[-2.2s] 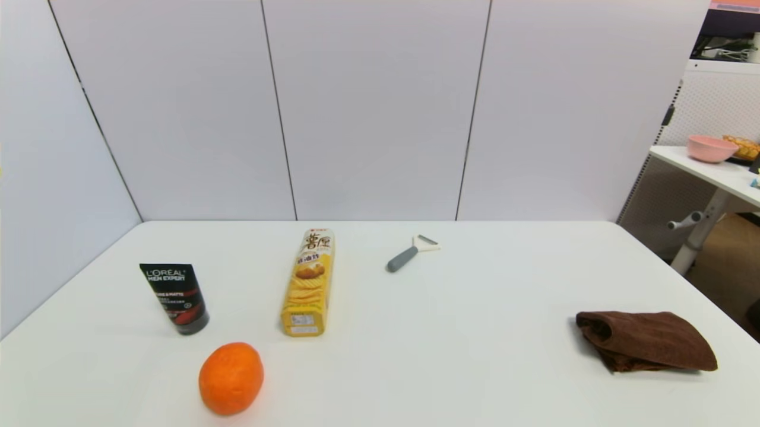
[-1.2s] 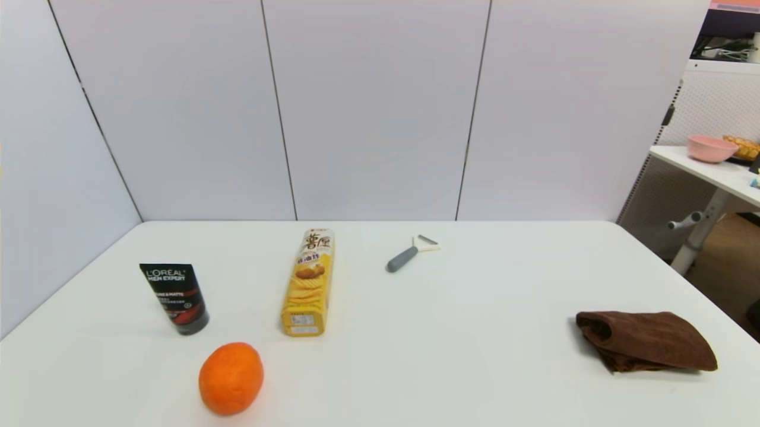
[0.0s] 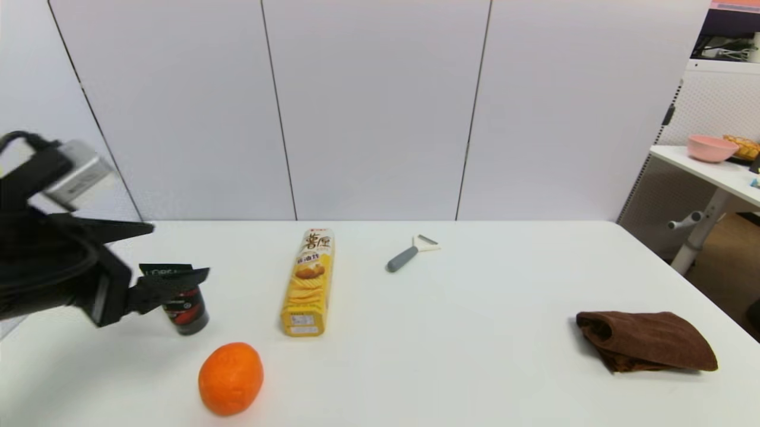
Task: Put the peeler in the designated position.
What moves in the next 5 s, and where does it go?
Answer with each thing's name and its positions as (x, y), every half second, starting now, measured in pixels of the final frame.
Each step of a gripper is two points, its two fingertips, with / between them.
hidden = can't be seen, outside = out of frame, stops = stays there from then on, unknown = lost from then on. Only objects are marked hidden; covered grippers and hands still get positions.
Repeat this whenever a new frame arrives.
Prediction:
white peeler with gray handle: (412, 251) (412, 251) (412, 251) (412, 251) (412, 251) (412, 251) (412, 251) (412, 251) (405, 239) (397, 225) (389, 211)
robot's left gripper: (150, 230)/(206, 274) (300, 190)/(338, 222) (379, 201)/(413, 229) (378, 224)/(411, 249) (384, 229)/(415, 254) (388, 242)/(419, 267) (388, 247)/(418, 273) (389, 249)/(417, 272) (400, 259)/(406, 265) (397, 256)/(402, 261) (364, 220)/(371, 224)

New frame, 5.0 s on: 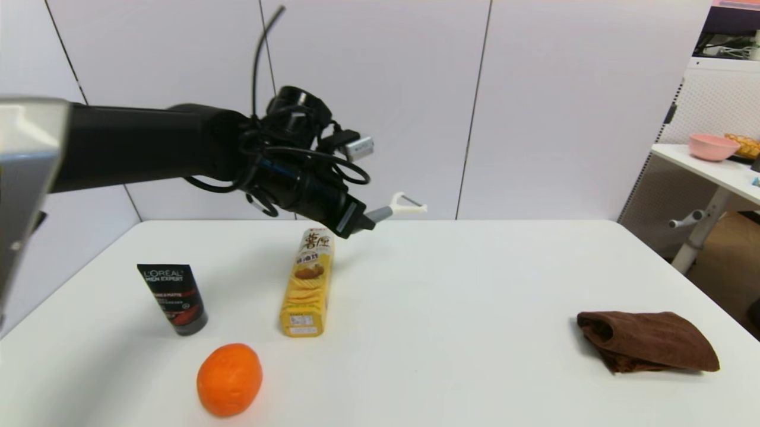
white peeler with gray handle: (389, 211) (256, 186) (160, 201) (174, 216) (216, 222) (230, 235) (231, 249) (230, 255) stops
robot's left gripper: (364, 220)/(371, 224) (222, 194)/(229, 199) (100, 218)/(106, 225) (137, 221)/(140, 228) (195, 227)/(196, 233) (211, 244)/(212, 250) (211, 245)/(211, 250) (206, 235)/(208, 256) (119, 191)/(131, 224) outside outside/(8, 183)

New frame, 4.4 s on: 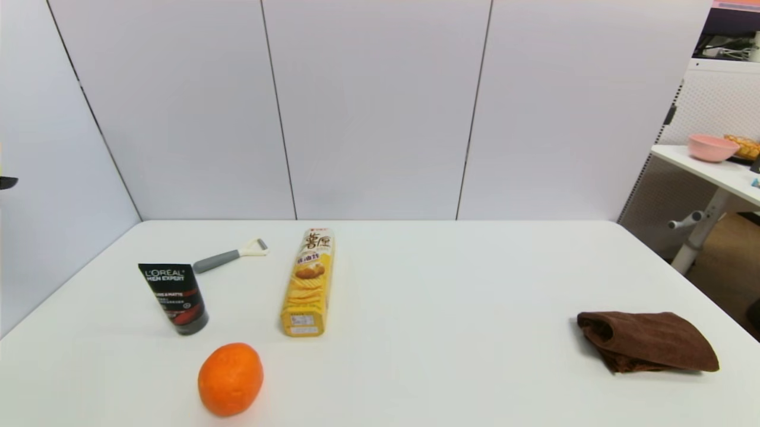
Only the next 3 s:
robot's left gripper: outside outside/(7, 170) outside outside outside outside outside

